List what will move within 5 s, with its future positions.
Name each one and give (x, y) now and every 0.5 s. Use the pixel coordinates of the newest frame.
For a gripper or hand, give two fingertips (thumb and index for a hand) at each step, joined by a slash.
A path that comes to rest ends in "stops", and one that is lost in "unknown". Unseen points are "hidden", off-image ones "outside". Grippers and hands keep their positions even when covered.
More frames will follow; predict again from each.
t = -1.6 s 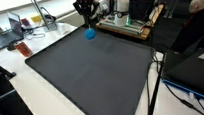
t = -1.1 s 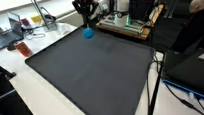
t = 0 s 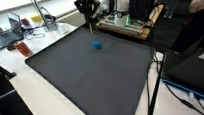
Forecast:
wooden stick: (91, 27) (91, 26) (92, 24) (94, 24) (95, 27) (95, 33) (95, 38) (94, 43) (94, 46) (95, 48) (94, 48)
gripper: (88, 22)/(90, 22) (88, 22)/(90, 22) (89, 19)/(91, 20) (93, 17)/(95, 18) (94, 21)/(96, 22) (94, 23)/(96, 25) (95, 34)/(96, 35) (93, 40)/(94, 42) (95, 44)/(96, 45) (95, 45)/(96, 46) (95, 46)/(96, 47)

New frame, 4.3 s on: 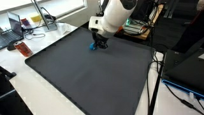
wooden stick: (95, 48) (94, 48) (93, 47) (92, 45) (90, 42) (89, 38) (86, 35) (85, 34) (85, 34) (85, 34) (86, 36)
gripper: (95, 45)/(96, 46) (95, 45)/(96, 47) (94, 45)/(95, 47) (91, 43)/(92, 45) (90, 39)/(91, 40) (89, 33)/(90, 34) (84, 30)/(85, 30) (83, 28)/(84, 29) (83, 29)/(84, 29) (83, 30)/(84, 30) (84, 32)/(84, 32)

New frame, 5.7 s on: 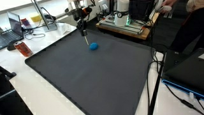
wooden stick: (86, 40) (86, 41) (87, 40) (89, 36) (91, 32) (92, 32) (93, 33) (93, 34) (92, 36) (92, 38) (92, 41)
gripper: (85, 36)/(85, 36) (85, 38)/(85, 38) (84, 37)/(85, 36) (88, 32)/(89, 31) (90, 27)/(91, 27) (91, 28)/(92, 28) (92, 30)/(93, 30) (92, 30)/(93, 30) (91, 32)/(92, 32) (90, 34)/(91, 34) (91, 37)/(92, 37)

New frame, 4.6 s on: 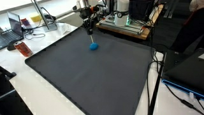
blue dough ball: (94, 46) (94, 47) (94, 47) (94, 45) (93, 41) (93, 42) (96, 46) (98, 50) stops
wooden stick: (92, 39) (93, 41) (93, 42) (93, 40) (92, 36) (91, 34) (90, 31) (89, 29) stops
gripper: (90, 35)/(91, 35) (91, 37)/(92, 37) (91, 39)/(92, 39) (91, 36)/(92, 36) (90, 32)/(91, 32) (89, 30)/(90, 30) (91, 27)/(92, 27) (87, 24)/(88, 24) (83, 24)/(85, 24) (85, 26)/(86, 26) (85, 26)/(87, 26)

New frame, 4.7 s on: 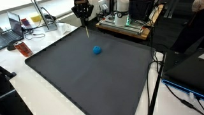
wooden stick: (87, 31) (90, 30) (97, 30) (98, 33) (98, 37) (99, 42) (99, 48) hidden hidden (95, 50) (94, 48)
gripper: (85, 26)/(86, 26) (89, 25)/(90, 25) (95, 25)/(97, 26) (97, 28)/(99, 29) (98, 32)/(100, 34) (99, 39)/(101, 40) (100, 46)/(102, 48) (101, 51)/(102, 52) (98, 51)/(100, 53) (94, 48)/(96, 50) (91, 44)/(92, 45)

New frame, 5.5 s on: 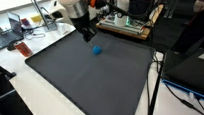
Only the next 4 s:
wooden stick: (91, 43) (86, 40) (83, 41) (80, 43) (79, 44) (83, 42) (87, 41) (89, 41) (91, 41)
human hand: outside (184, 2)/(179, 6) (179, 2)/(175, 7) (175, 2)/(170, 8) (171, 2)/(167, 8) (170, 1)/(166, 6) stops
gripper: (87, 39)/(89, 40) (82, 35)/(84, 36) (77, 37)/(78, 37) (75, 38)/(76, 39) (77, 41)/(78, 40) (83, 40)/(84, 39) (85, 37)/(86, 36) (87, 36)/(88, 35) (90, 37)/(91, 37)

